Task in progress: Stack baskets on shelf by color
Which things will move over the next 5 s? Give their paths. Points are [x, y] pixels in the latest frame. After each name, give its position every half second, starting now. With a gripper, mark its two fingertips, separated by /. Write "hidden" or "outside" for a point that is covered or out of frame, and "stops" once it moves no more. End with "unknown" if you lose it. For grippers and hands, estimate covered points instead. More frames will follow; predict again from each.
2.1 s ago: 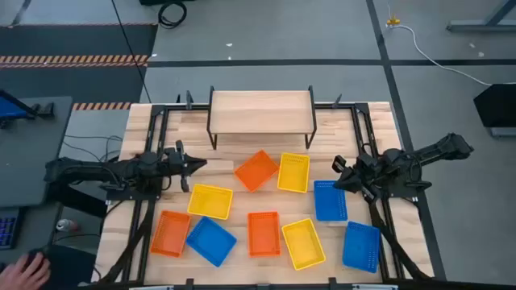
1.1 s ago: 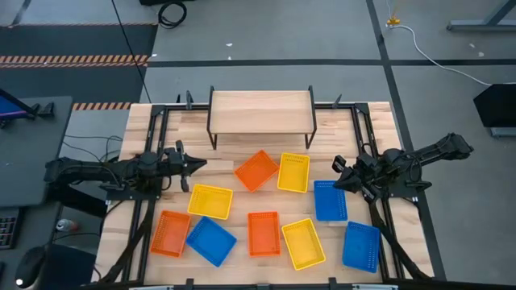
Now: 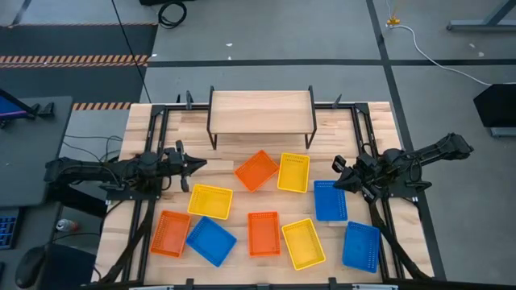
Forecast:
robot's left gripper: [207, 161]/[207, 163] [206, 157]/[206, 159] [202, 150]/[202, 152] [220, 141]/[221, 142] [224, 116]/[225, 117] [220, 107]/[220, 109] [240, 134]/[242, 141] [238, 150]/[243, 159] [245, 161]/[249, 171] [255, 179]/[259, 188] [256, 180]/[261, 188]
robot's right gripper: [333, 185]/[332, 185] [333, 185]/[332, 185] [332, 183]/[331, 183] [332, 132]/[332, 131] [309, 99]/[309, 99] [301, 80]/[301, 80] [286, 105]/[288, 104] [287, 118]/[288, 115] [309, 159]/[314, 153] [329, 168]/[335, 162] [333, 166]/[339, 159]

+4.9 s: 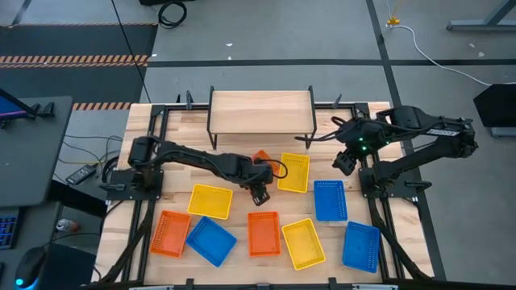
orange plastic basket: [257, 171] [264, 160] [271, 148] [277, 137] [235, 107] [230, 108] [225, 109] stops
robot's left gripper: [257, 180]/[262, 189] [258, 187]/[258, 187] [271, 182]/[271, 183] [274, 153]/[274, 154] [238, 125]/[239, 126] [234, 116]/[235, 116] [232, 115]/[235, 115] [230, 115]/[239, 116] [230, 111]/[244, 112] [246, 100]/[258, 107] [256, 121]/[263, 134]
robot's right gripper: [333, 166]/[339, 160] [333, 164]/[339, 157] [333, 163]/[338, 155] [333, 163]/[338, 155] [332, 162]/[338, 155] [332, 162]/[338, 155] [332, 161]/[338, 154] [332, 160]/[338, 153] [332, 161]/[338, 154] [329, 165]/[335, 159] [317, 189]/[325, 183]

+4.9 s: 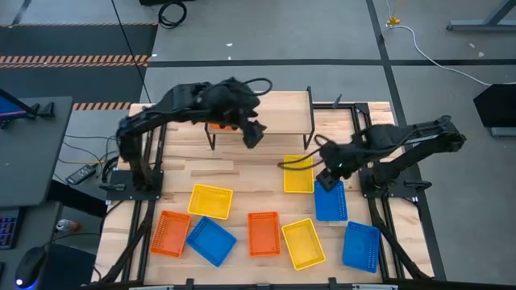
yellow plastic basket: [298, 174] [298, 174] [298, 174] [298, 174] [298, 174] [298, 176] [293, 181] [270, 168] [266, 129] [268, 123] [266, 116]
robot's left gripper: [257, 116]/[266, 129] [239, 141]/[242, 157] [238, 161]/[238, 178] [247, 142]/[249, 157] [248, 138]/[250, 153] [248, 139]/[250, 153] [247, 138]/[250, 153] [246, 133]/[250, 148] [246, 133]/[250, 147] [248, 129]/[251, 144] [248, 127]/[251, 142]
robot's right gripper: [321, 184]/[329, 178] [313, 212]/[322, 206] [316, 217]/[322, 208] [310, 205]/[313, 194] [296, 200]/[297, 189] [292, 204]/[294, 195] [291, 202]/[291, 201] [267, 184]/[267, 183] [261, 137]/[261, 137] [262, 136]/[262, 135] [260, 134]/[260, 133]

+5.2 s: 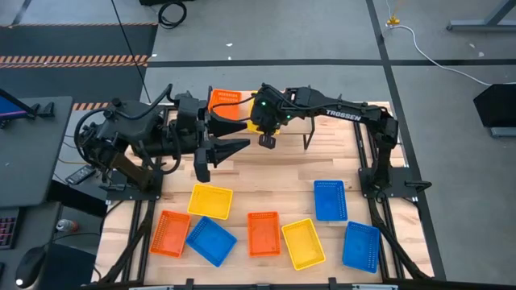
robot's left gripper: [248, 126]/[251, 141] [248, 125]/[251, 140] [248, 126]/[251, 140] [248, 126]/[251, 140] [247, 128]/[251, 143] [237, 123]/[243, 136] [221, 125]/[225, 139] [216, 138]/[220, 152] [214, 147]/[217, 162] stops
robot's right gripper: [257, 130]/[257, 130] [252, 130]/[252, 129] [252, 129]/[253, 125] [254, 127]/[255, 122] [261, 126]/[263, 120] [290, 172]/[291, 166] [308, 200]/[313, 195] [315, 215]/[322, 211] [318, 229]/[329, 224] [329, 223]/[337, 217] [338, 224]/[342, 215]

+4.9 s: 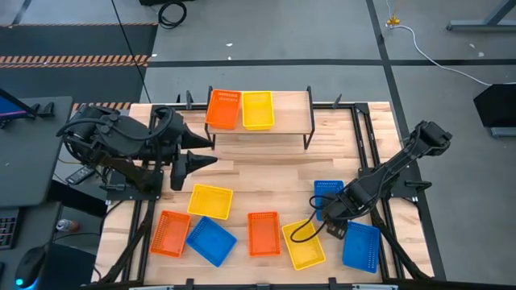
blue plastic basket: [331, 201] [331, 201] [331, 201] [327, 205] [297, 175] [298, 141] [299, 114] [300, 113] [300, 112] [298, 108] [295, 110]
robot's left gripper: [215, 145]/[218, 160] [215, 144]/[218, 158] [215, 139]/[219, 154] [215, 139]/[219, 154] [215, 135]/[220, 150] [217, 135]/[221, 149] [218, 138]/[221, 153] [220, 134]/[224, 149] [229, 139]/[234, 153] [234, 139]/[238, 153] [237, 140]/[242, 155]
robot's right gripper: [338, 225]/[343, 216] [334, 226]/[337, 216] [333, 226]/[335, 219] [330, 224]/[330, 224] [303, 193]/[303, 192] [302, 147]/[303, 146] [302, 133]/[302, 132] [302, 130]/[302, 129] [303, 127]/[303, 127] [300, 125]/[300, 124] [299, 127]/[301, 122]

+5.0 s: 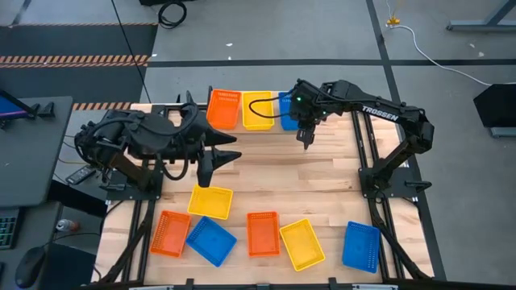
robot's left gripper: [237, 140]/[242, 155] [213, 167]/[216, 181] [222, 189]/[229, 197] [212, 217]/[222, 221] [183, 247]/[190, 256] [157, 257]/[159, 272] [157, 253]/[158, 269] [167, 266]/[166, 278] [152, 260]/[150, 271] [155, 248]/[153, 263] [162, 248]/[159, 263]
robot's right gripper: [299, 127]/[301, 122] [301, 149]/[302, 145] [304, 180]/[307, 175] [315, 203]/[316, 197] [321, 208]/[321, 201] [316, 214]/[317, 207] [308, 216]/[311, 211] [317, 223]/[321, 218] stops

